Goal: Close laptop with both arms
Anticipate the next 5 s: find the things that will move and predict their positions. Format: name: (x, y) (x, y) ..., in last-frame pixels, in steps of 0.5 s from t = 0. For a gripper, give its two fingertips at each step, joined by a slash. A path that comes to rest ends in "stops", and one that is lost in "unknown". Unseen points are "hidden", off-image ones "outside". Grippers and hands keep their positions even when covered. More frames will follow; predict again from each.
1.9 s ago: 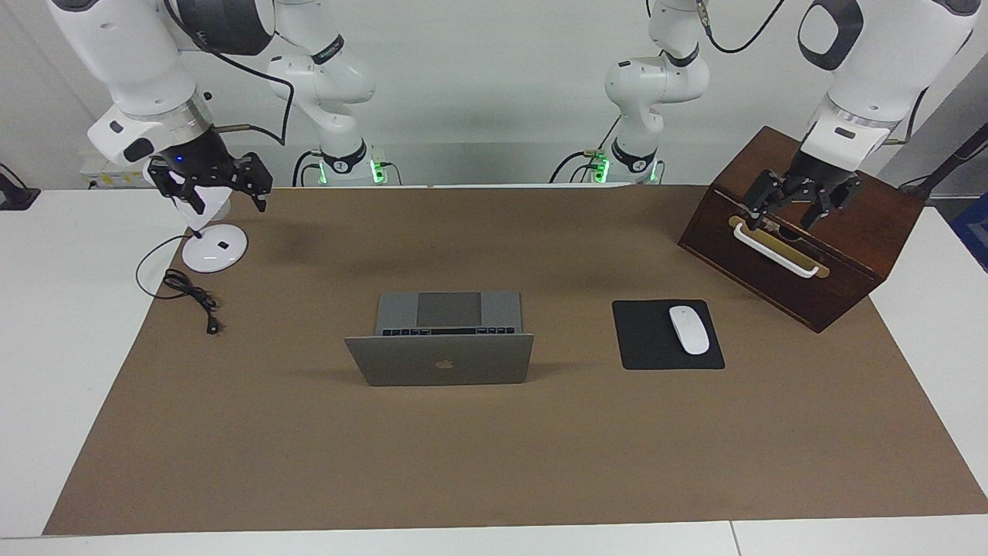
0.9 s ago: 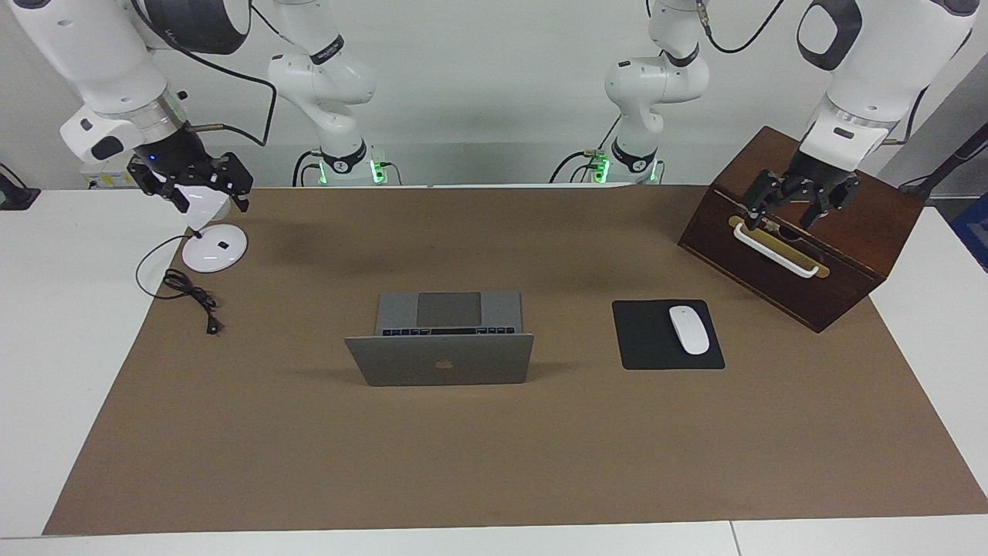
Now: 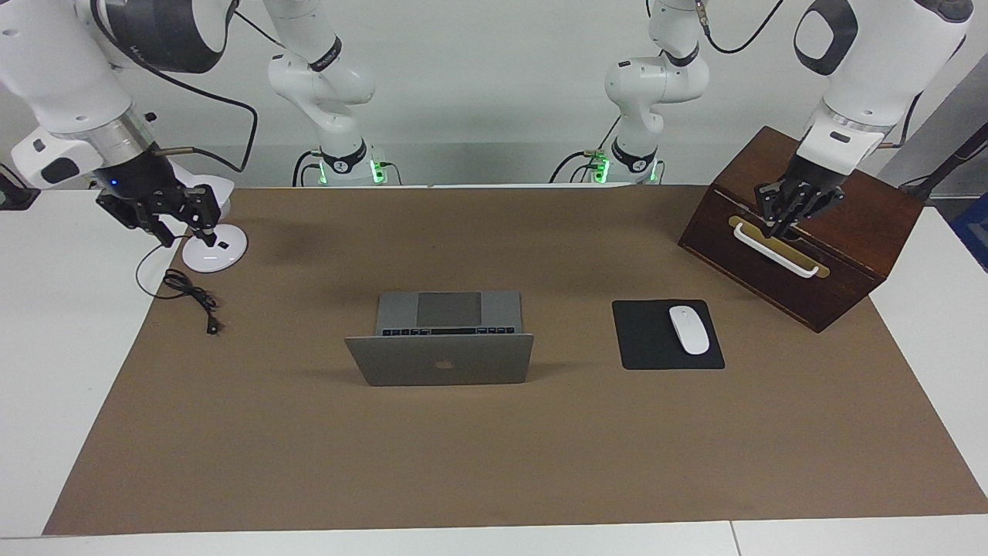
robot's left gripper: (766, 233)/(778, 232) (770, 241)/(770, 241) (710, 243)/(711, 243) (660, 240)/(660, 240) (598, 251)/(599, 251) (554, 252)/(555, 253) (520, 271)/(521, 271) (514, 283)/(514, 283) (512, 296)/(512, 296) stops
robot's right gripper: (170, 243)/(211, 243) (174, 298)/(178, 298) (197, 346)/(198, 346) (259, 373)/(260, 373) (346, 389)/(347, 389) (370, 386)/(370, 386) (382, 377)/(383, 377) (387, 376)/(387, 376) (391, 368)/(391, 368) (397, 360)/(398, 360) (399, 335)/(400, 335)

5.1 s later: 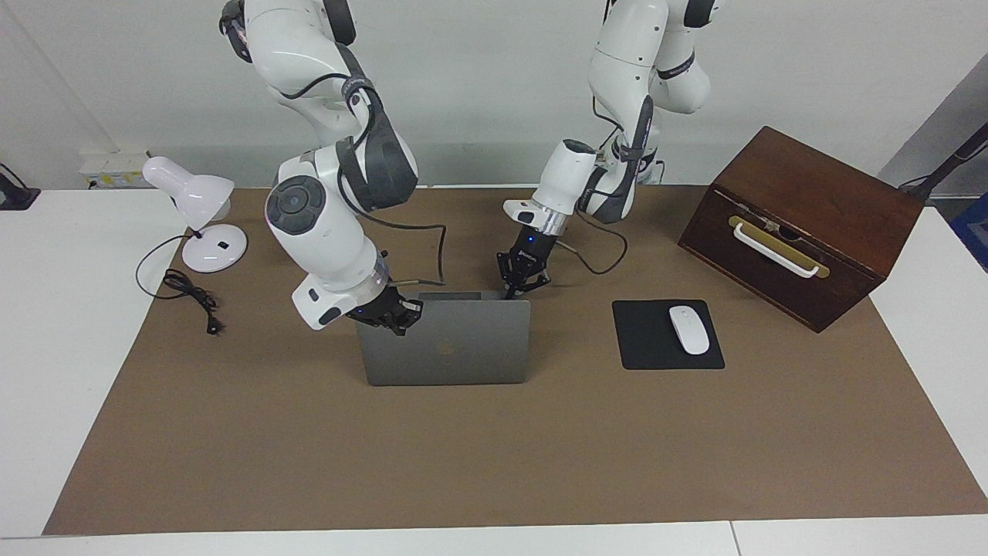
robot's right gripper: (400, 332)/(401, 332) (401, 321)/(401, 321) (406, 322)/(407, 322) (412, 321)/(412, 321) (415, 321)/(415, 321) (418, 320)/(418, 320) (419, 319)/(419, 319) (419, 319)/(419, 319) (413, 319)/(414, 319) (339, 354)/(339, 354) (233, 357)/(245, 357)

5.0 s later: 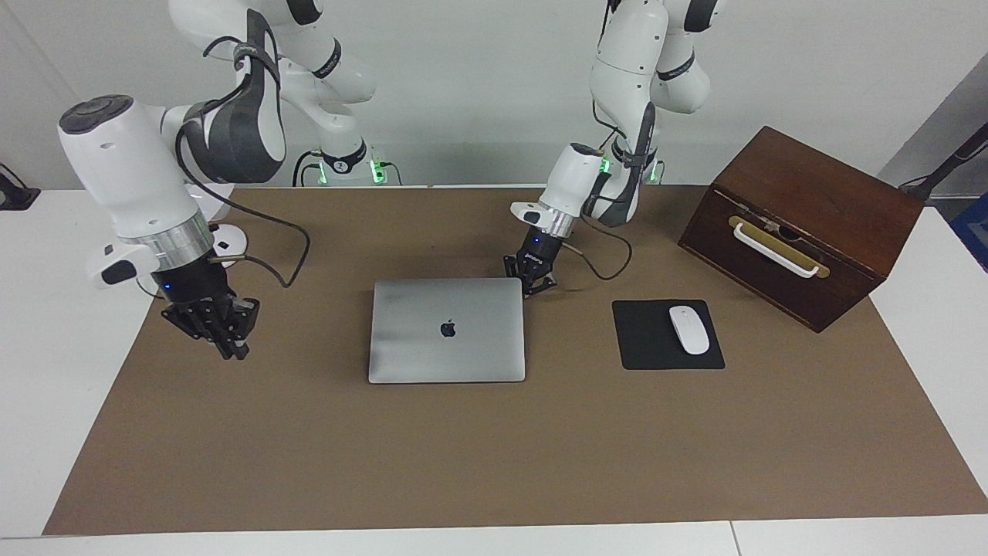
robot's left gripper: (514, 307)/(514, 307) (515, 307)/(515, 307) (531, 295)/(531, 296) (552, 285)/(552, 286) (580, 286)/(581, 286) (620, 274)/(622, 275) (644, 256)/(684, 267) (718, 244)/(768, 249) (781, 218)/(835, 218) (791, 208)/(844, 208) (788, 210)/(841, 210)
robot's right gripper: (231, 355)/(244, 355) (223, 294)/(251, 295) (228, 258)/(260, 264) (216, 230)/(263, 238) (202, 210)/(255, 218) (185, 204)/(244, 208) (183, 200)/(242, 204) stops

